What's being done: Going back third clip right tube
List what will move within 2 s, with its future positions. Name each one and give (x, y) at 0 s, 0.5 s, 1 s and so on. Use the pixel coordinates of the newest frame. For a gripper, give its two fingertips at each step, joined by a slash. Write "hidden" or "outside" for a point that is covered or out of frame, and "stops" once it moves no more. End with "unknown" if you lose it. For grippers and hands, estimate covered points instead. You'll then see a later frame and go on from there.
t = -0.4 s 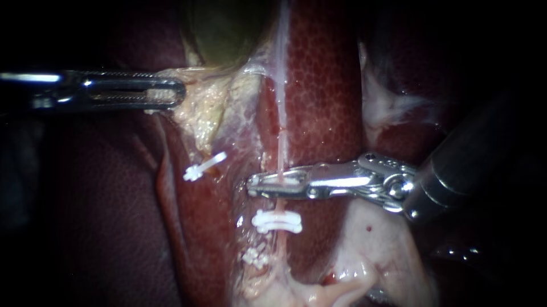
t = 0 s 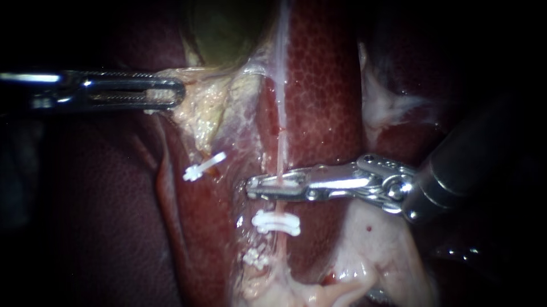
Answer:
white surgical clip: (273, 183) (281, 183) (280, 189) stops
left gripper: (185, 87)/(183, 96) (184, 87)/(182, 96) (183, 88)/(181, 96) (191, 91)/(189, 100) (196, 93)/(194, 101)
right gripper: (248, 181)/(247, 194) (265, 171)/(264, 213) (302, 158)/(303, 200) (321, 150)/(323, 197) (332, 145)/(335, 195)

